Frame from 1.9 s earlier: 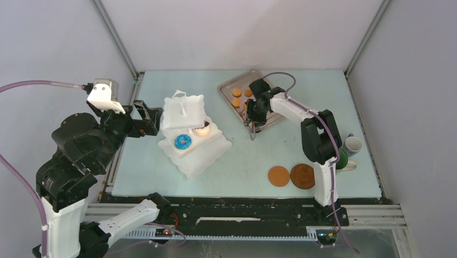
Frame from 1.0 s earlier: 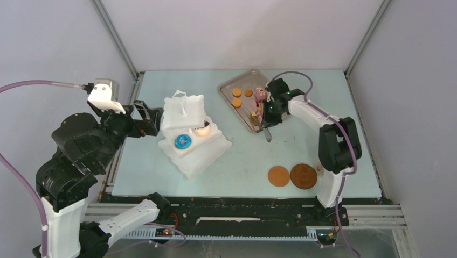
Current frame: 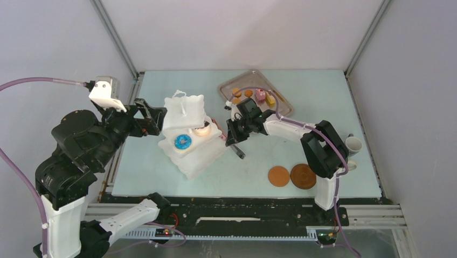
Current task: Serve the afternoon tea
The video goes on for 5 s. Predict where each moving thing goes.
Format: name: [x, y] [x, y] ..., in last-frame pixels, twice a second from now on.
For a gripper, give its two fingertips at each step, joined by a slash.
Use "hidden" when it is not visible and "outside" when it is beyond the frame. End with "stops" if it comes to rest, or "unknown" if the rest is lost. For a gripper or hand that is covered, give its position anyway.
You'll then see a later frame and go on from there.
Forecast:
pink-tipped metal tongs: [226, 140] [216, 140] [219, 142] [225, 142] [240, 137] [268, 119] [283, 111] [283, 110] [280, 109] [285, 114] [260, 138]
yellow cake slice: [271, 98] [271, 98] [271, 98] [271, 98] [271, 98] [271, 98] [271, 98] [271, 98] [272, 96] [275, 100] [245, 125]
right gripper: [227, 145]/[234, 140] [216, 145]/[223, 140] [218, 148]/[225, 142] [224, 148]/[231, 141] [241, 144]/[247, 137] [270, 127]/[277, 122] [284, 117]/[291, 113] [285, 116]/[291, 112] [281, 114]/[287, 111] [286, 123]/[292, 120] [264, 148]/[270, 143]

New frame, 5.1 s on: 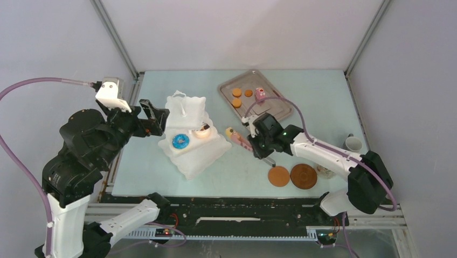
pink-tipped metal tongs: [250, 147] [235, 155] [231, 154] [243, 147] [266, 137] [276, 120] [273, 109] [270, 104] [270, 104] [274, 115] [246, 165]
yellow cake slice: [233, 135] [216, 147] [213, 147] stops
pink cake: [260, 94] [260, 94] [260, 94] [260, 94] [260, 94] [260, 94] [260, 94] [260, 94] [262, 95] [264, 105] [228, 160]
right gripper: [256, 156]/[261, 150] [239, 162]/[244, 157] [235, 161]/[239, 153] [247, 156]/[252, 149] [269, 148]/[276, 143] [278, 130]/[286, 126] [275, 116]/[282, 113] [271, 109]/[279, 106] [271, 110]/[278, 107] [275, 124]/[282, 120] [253, 173]/[257, 166]

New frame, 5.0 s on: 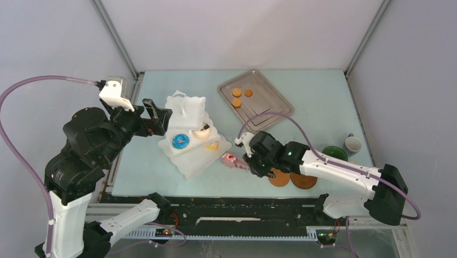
pink-tipped metal tongs: [248, 165] [222, 165] [204, 162] [206, 161] [218, 157] [254, 148] [265, 123] [250, 100] [246, 99] [244, 103] [244, 107]
pink cake: [229, 160] [202, 162] [189, 161] stops
right gripper: [254, 173]/[258, 166] [227, 170]/[229, 163] [208, 166]/[211, 159] [209, 166]/[212, 158] [223, 163]/[227, 155] [259, 158]/[266, 151] [269, 133]/[278, 129] [252, 107]/[261, 103] [245, 104]/[254, 101] [243, 107]/[251, 104] [242, 110]/[250, 107]

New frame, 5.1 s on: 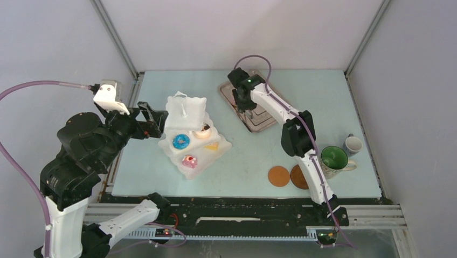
pink-tipped metal tongs: [245, 108] [251, 109] [258, 106] [244, 103] [227, 104] [216, 113] [217, 114] [221, 111] [238, 103] [266, 103] [262, 107]
round orange biscuit: hidden hidden [250, 93] [228, 84] [205, 87] [193, 100] [194, 103] stops
right gripper: [242, 110]/[250, 108] [249, 113]/[256, 111] [259, 113]/[266, 110] [248, 114]/[255, 109] [234, 117]/[241, 111] [224, 124]/[230, 118] [223, 125]/[230, 118] [226, 123]/[234, 115] [243, 118]/[251, 111] [269, 116]/[277, 112] [261, 116]/[270, 112]

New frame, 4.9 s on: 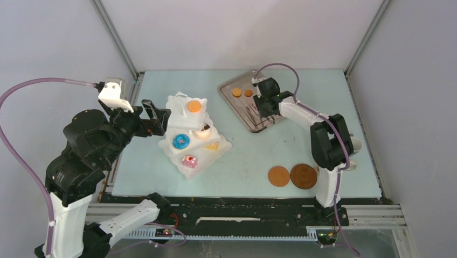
pink-tipped metal tongs: [263, 107] [260, 105] [258, 103] [257, 103] [261, 104] [270, 116] [263, 111] [250, 108] [222, 122] [207, 126] [198, 125]
small brown cookie: [248, 93] [248, 93] [248, 93] [248, 93] [253, 94] [262, 102] [254, 96] [235, 90] [200, 106] [183, 114] [175, 116]
right gripper: [261, 116]/[270, 113] [259, 112]/[268, 108] [257, 108]/[265, 105] [257, 108]/[264, 105] [261, 109]/[268, 106] [270, 121]/[276, 118] [264, 118]/[272, 114] [252, 117]/[261, 113] [227, 133]/[234, 127] [213, 136]/[219, 130] [204, 135]/[210, 128]

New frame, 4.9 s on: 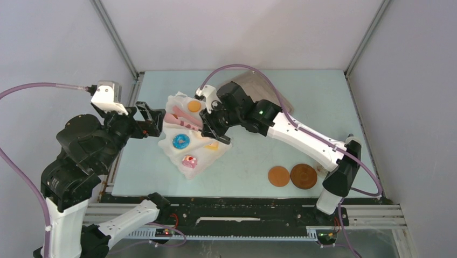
pink-tipped metal tongs: [199, 125] [197, 125] [196, 125] [206, 121] [235, 93] [259, 96] [248, 97] [248, 101] [247, 103] [246, 102] [251, 105]
right gripper: [204, 135]/[210, 128] [204, 135]/[209, 128] [201, 135]/[208, 127] [214, 132]/[220, 124] [241, 109]/[251, 103] [260, 107]/[269, 103] [250, 103]/[258, 100] [249, 105]/[257, 102] [247, 107]/[255, 104] [248, 106]/[255, 103] [252, 110]/[259, 107]

